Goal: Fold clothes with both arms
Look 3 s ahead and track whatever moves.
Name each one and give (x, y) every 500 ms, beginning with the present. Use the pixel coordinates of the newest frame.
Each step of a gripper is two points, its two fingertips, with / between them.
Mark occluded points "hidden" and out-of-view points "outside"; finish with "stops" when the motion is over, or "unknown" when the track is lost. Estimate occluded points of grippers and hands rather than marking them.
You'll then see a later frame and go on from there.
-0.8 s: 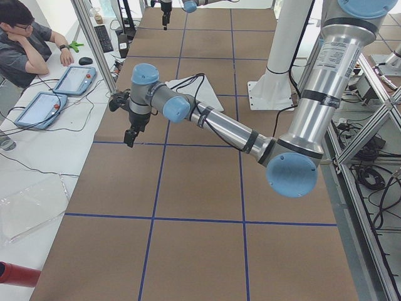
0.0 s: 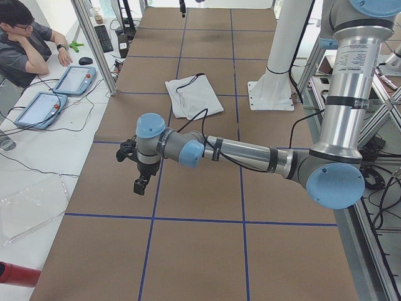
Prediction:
robot's left gripper: (142, 192)/(153, 175) (150, 211)/(158, 191) (158, 220)/(166, 199) (162, 223)/(170, 202) stops
robot's right gripper: (184, 19)/(182, 13) (189, 17)/(187, 11) (192, 10)/(192, 6) (197, 6)/(197, 2) stops

